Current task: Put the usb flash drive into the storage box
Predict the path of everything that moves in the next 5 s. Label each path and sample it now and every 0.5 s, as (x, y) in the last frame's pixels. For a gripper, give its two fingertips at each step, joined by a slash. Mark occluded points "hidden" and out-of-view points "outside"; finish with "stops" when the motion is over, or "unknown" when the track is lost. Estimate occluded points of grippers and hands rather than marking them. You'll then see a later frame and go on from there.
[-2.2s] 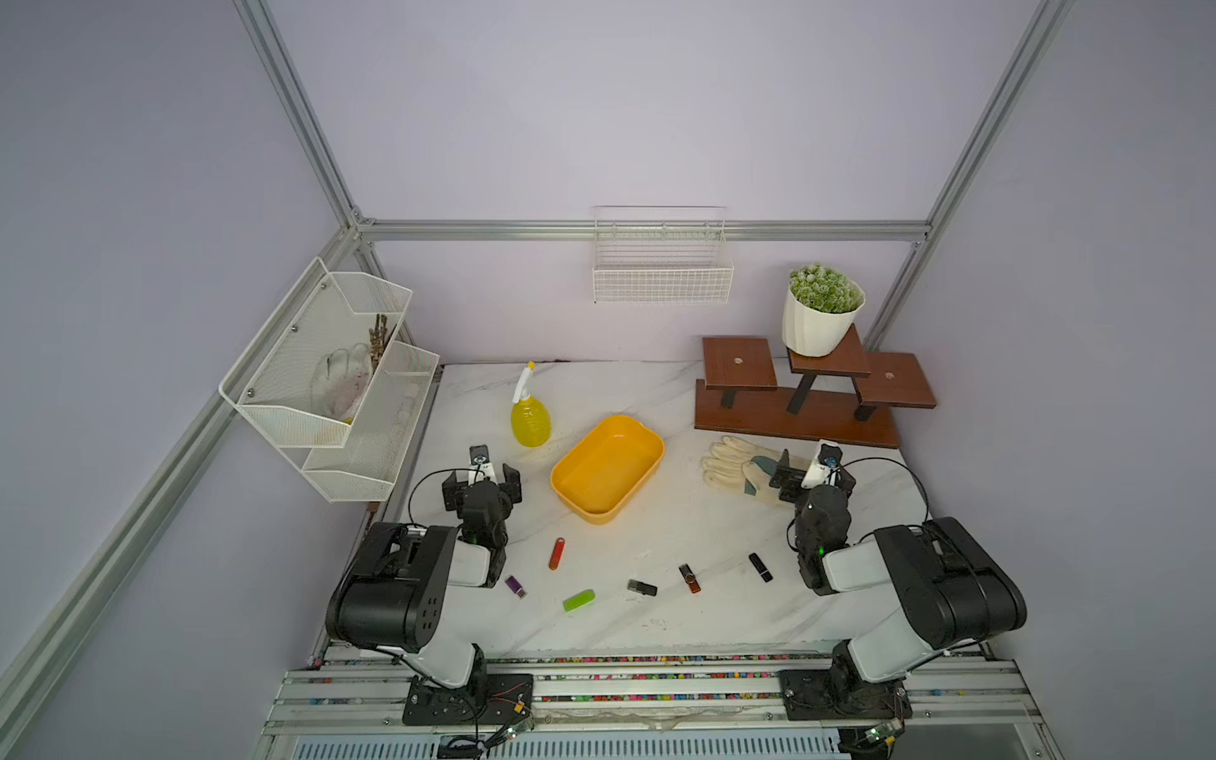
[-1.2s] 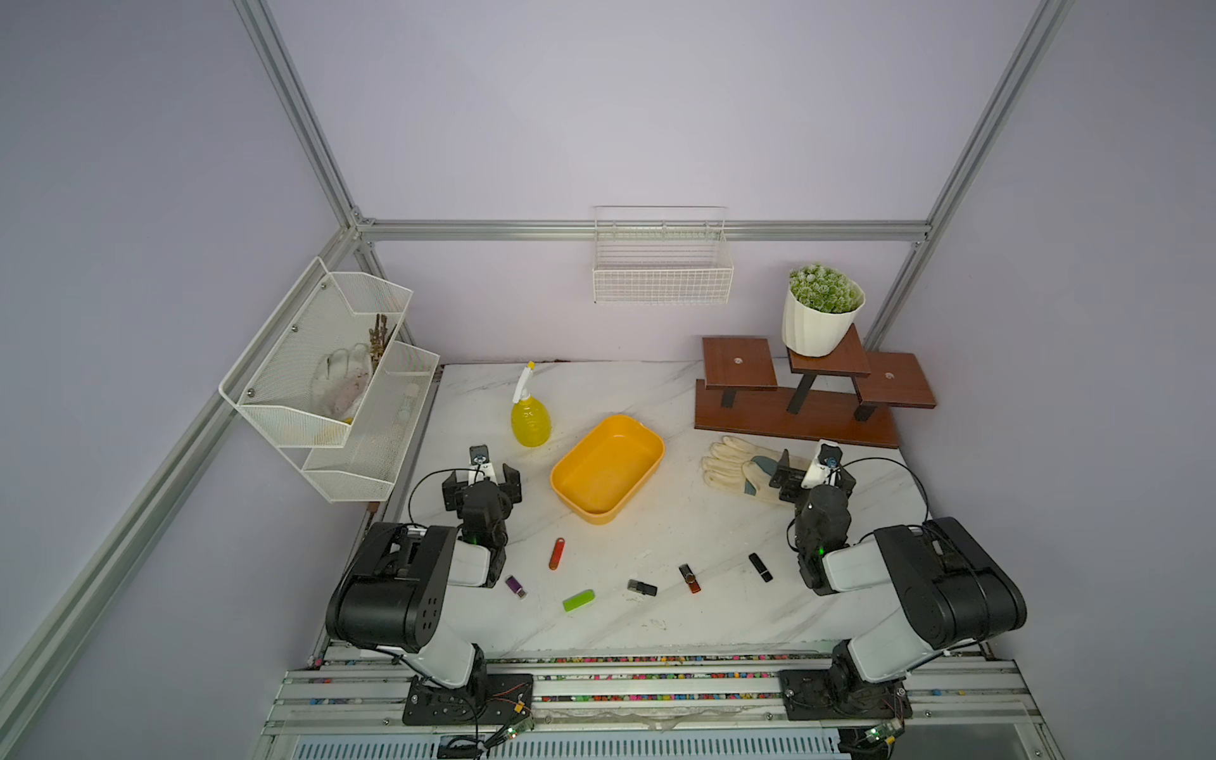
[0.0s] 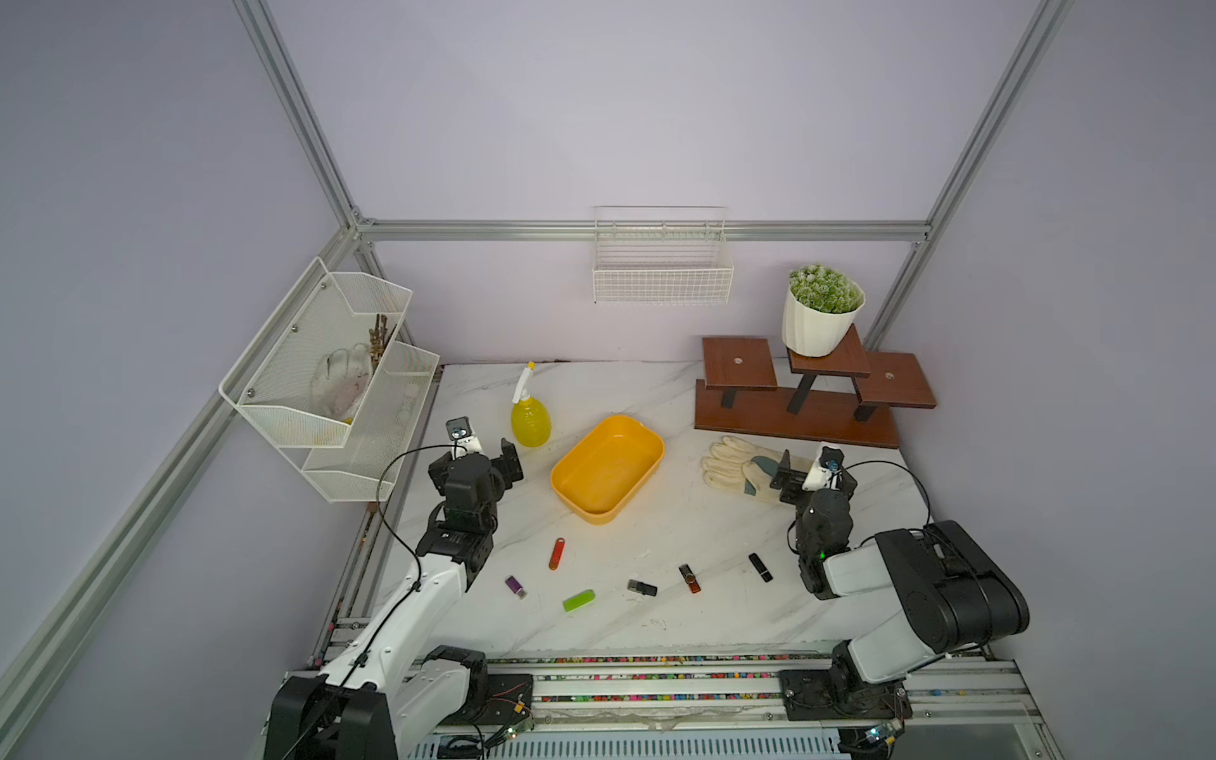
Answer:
purple usb flash drive: (515, 585) (515, 585) (515, 585) (515, 585) hidden hidden (518, 576) (536, 531) (553, 486) (577, 481) (591, 489)
robot's left gripper: (452, 453)/(504, 441) (474, 474)/(524, 462) (486, 535)/(533, 511) (495, 588)/(537, 557) (506, 593)/(534, 573) (508, 590)/(527, 579) (516, 584)/(522, 581) (523, 569)/(530, 566) (550, 474)/(557, 472) (580, 472)/(586, 471) (589, 490)/(595, 488)
robot's right gripper: (786, 452)/(834, 462) (773, 406)/(825, 411) (739, 468)/(789, 471) (730, 474)/(779, 476) (730, 473)/(780, 474) (731, 473)/(780, 474) (732, 478)/(781, 479) (727, 513)/(775, 517) (729, 535)/(776, 543) stops

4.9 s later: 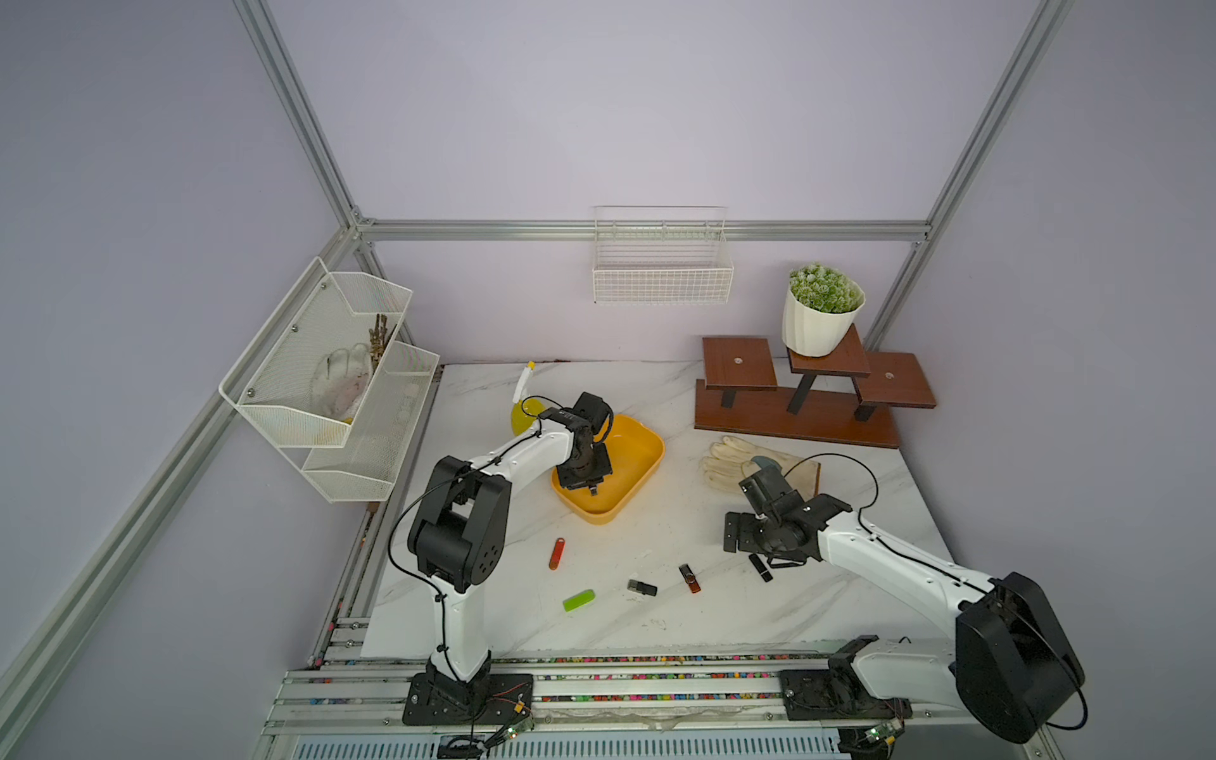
robot's left gripper: (590, 482)/(596, 480) (585, 495)/(591, 493) (585, 495)/(590, 493) (582, 495)/(593, 492) (592, 461)/(606, 457) (565, 448)/(582, 443) (549, 476)/(567, 470) (541, 512)/(560, 506) (544, 542)/(565, 537) stops
robot's right gripper: (727, 537)/(776, 545) (727, 540)/(775, 548) (730, 555)/(778, 563) (732, 559)/(780, 567) (736, 564)/(779, 572) (740, 565)/(770, 571) (743, 567)/(762, 570) (745, 567)/(754, 568) (735, 558)/(744, 559) (655, 468)/(664, 467) (606, 451)/(614, 449)

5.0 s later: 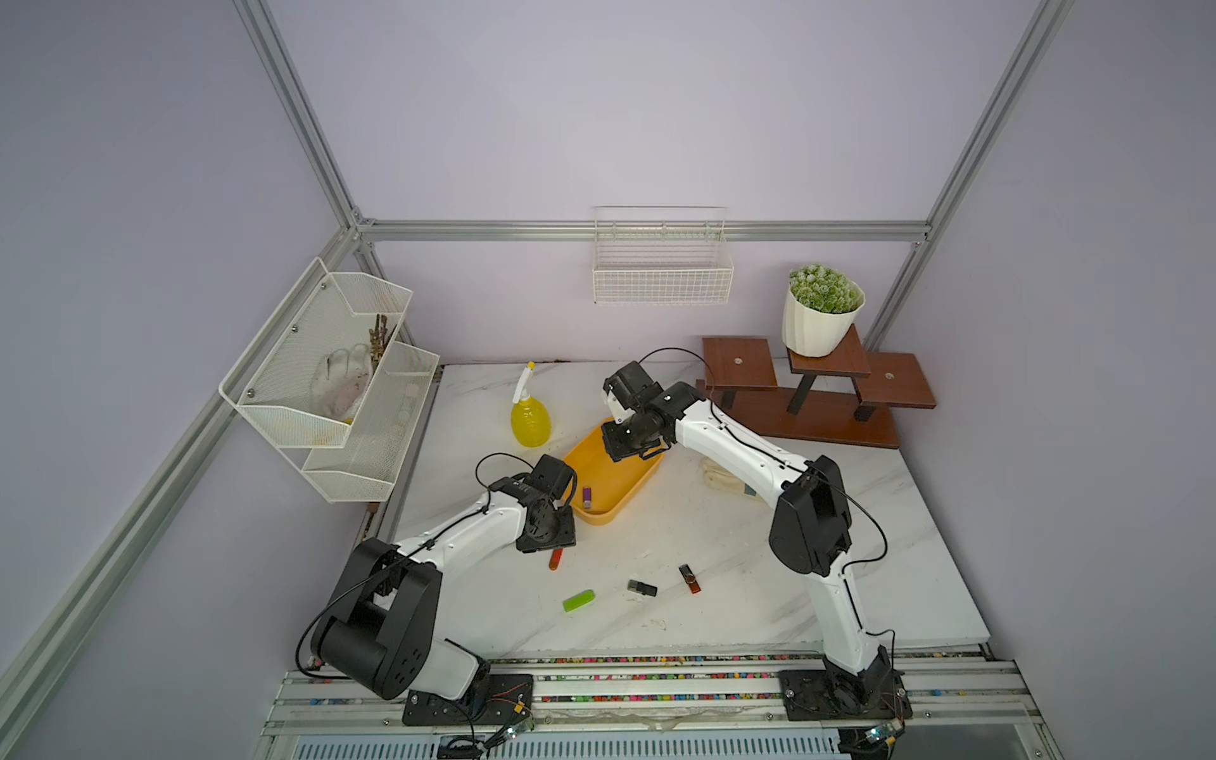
red usb flash drive: (557, 553) (557, 553) (557, 553) (557, 553) (557, 553) (557, 553) (557, 553) (556, 556) (551, 555) (551, 484) (560, 447)
robot's left gripper: (544, 541)/(569, 537) (544, 542)/(570, 538) (543, 548)/(570, 543) (544, 547)/(571, 542) (544, 553)/(568, 549) (548, 551)/(568, 548) (550, 550)/(566, 549) (555, 551)/(563, 550) (550, 555)/(557, 555) (549, 475)/(557, 474) (559, 440)/(566, 440)
robot's right gripper: (606, 451)/(614, 449) (596, 482)/(604, 480) (597, 488)/(605, 486) (595, 488)/(602, 485) (589, 486)/(607, 480) (587, 449)/(608, 443) (632, 447)/(655, 442) (668, 481)/(693, 478) (681, 553)/(707, 548) (680, 577)/(702, 572) (680, 582)/(699, 576)

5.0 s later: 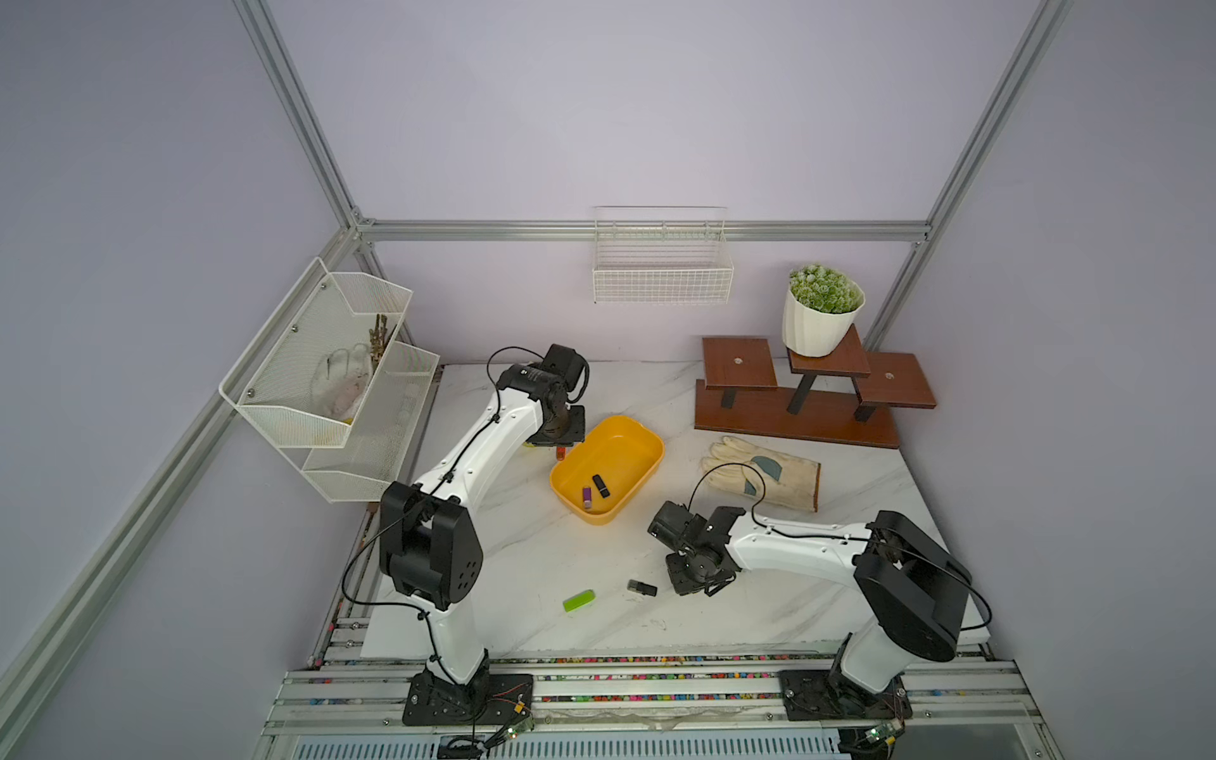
red usb flash drive: (560, 445) (587, 443) (606, 450) (609, 457) (605, 461) (604, 462) (604, 462) (604, 462) (604, 462) (604, 462) hidden
robot's left gripper: (560, 438)/(568, 438) (582, 438)/(589, 438) (609, 444)/(616, 444) (609, 461)/(615, 461) (603, 459)/(609, 460) (600, 452)/(612, 453) (599, 431)/(622, 430) (545, 452)/(586, 449) (522, 508)/(567, 502) (526, 526)/(569, 518) (529, 531)/(571, 522)
robot's right gripper: (680, 581)/(699, 576) (682, 578)/(692, 576) (683, 578)/(692, 576) (684, 578)/(693, 576) (685, 579)/(694, 576) (687, 577)/(696, 575) (691, 536)/(701, 534) (647, 458)/(657, 456) (611, 454)/(619, 452) (612, 461)/(620, 460) (610, 468)/(618, 466)

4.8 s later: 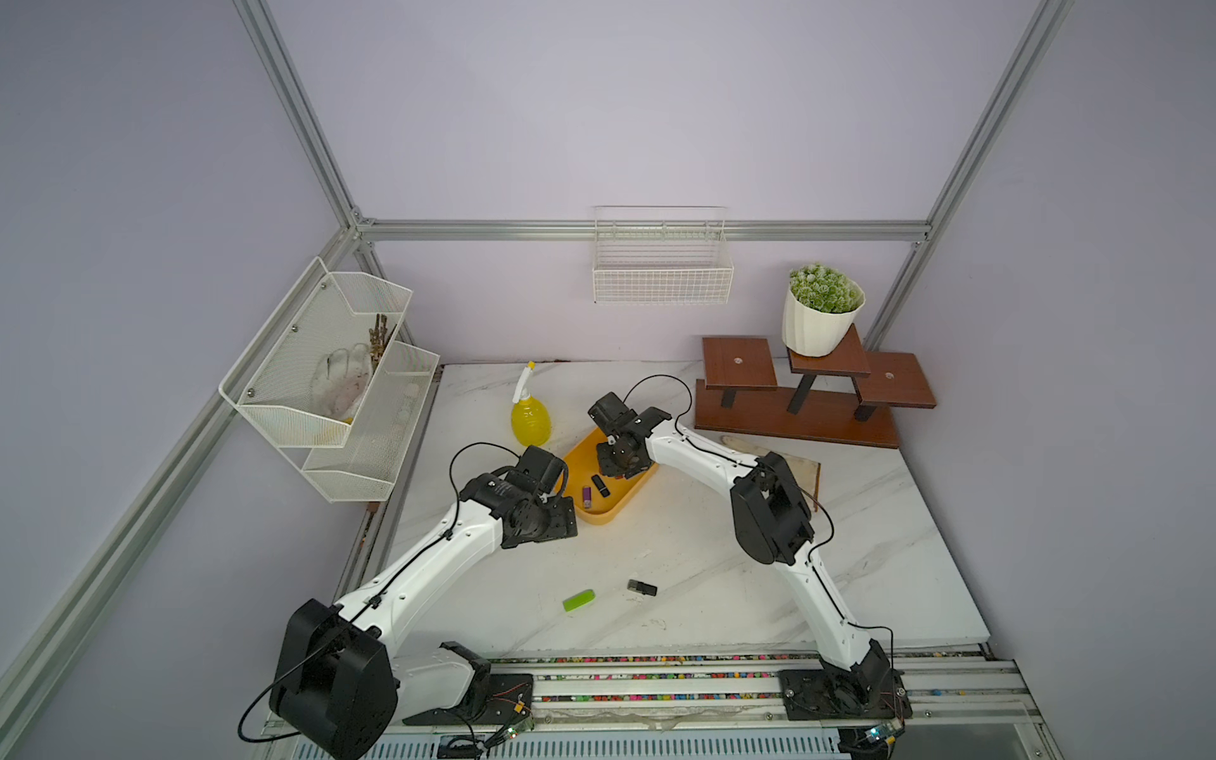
green usb flash drive: (578, 600) (578, 600) (578, 600) (578, 600) (578, 600) (578, 600) (578, 600) (577, 600) (576, 600) (554, 533) (533, 486)
robot's left gripper: (527, 532)/(570, 524) (531, 536)/(573, 529) (536, 538)/(578, 532) (545, 557)/(586, 555) (558, 580)/(598, 583) (558, 592)/(597, 598) (561, 599)/(598, 607) (570, 600)/(590, 604) (575, 601)/(583, 602) (558, 539)/(567, 540) (527, 480)/(536, 479)
robot's right gripper: (610, 466)/(619, 465) (609, 469)/(617, 468) (607, 469)/(623, 466) (615, 422)/(635, 419) (626, 414)/(647, 411) (639, 420)/(662, 417) (653, 428)/(675, 425) (676, 479)/(699, 475) (664, 507)/(686, 501) (656, 549)/(676, 540) (631, 572)/(650, 555)

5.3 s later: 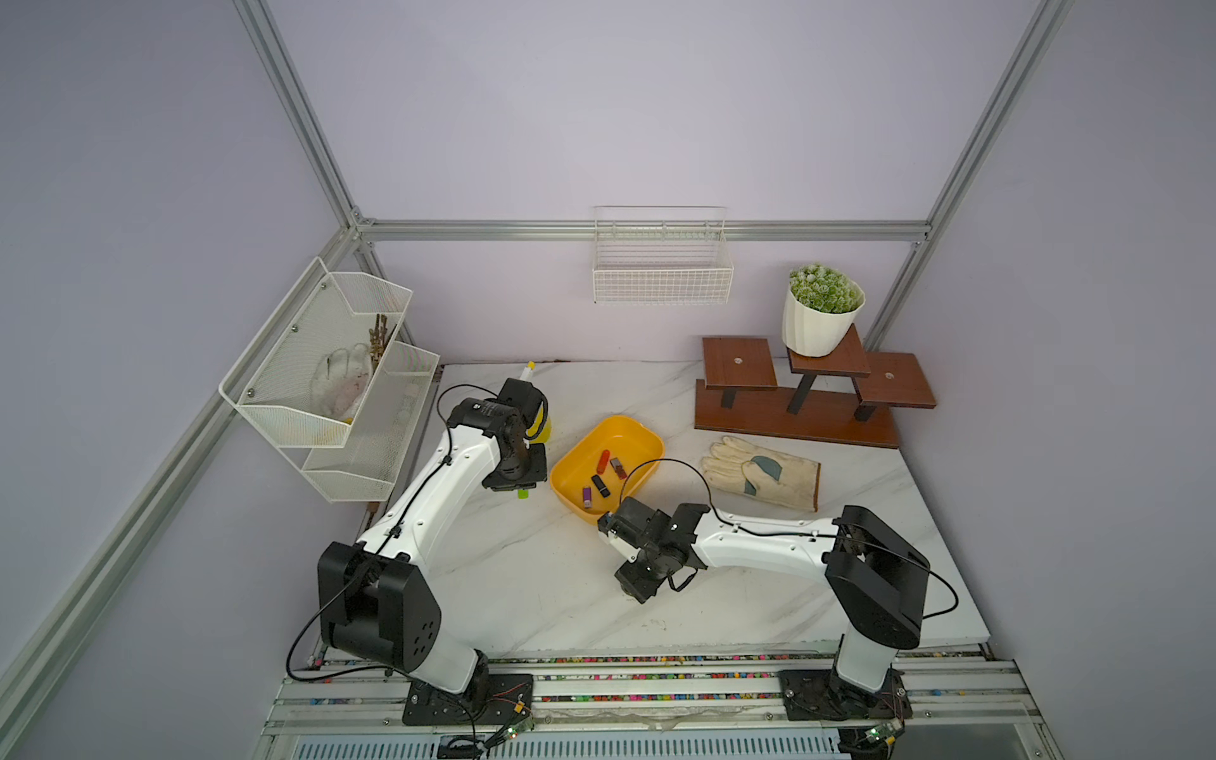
robot's right gripper: (626, 589)/(643, 570) (634, 595)/(650, 576) (632, 595)/(644, 580) (635, 592)/(642, 584) (632, 584)/(639, 577) (609, 460)/(617, 455) (617, 452)/(624, 448) (624, 450)/(631, 445) (629, 450)/(635, 445) stops

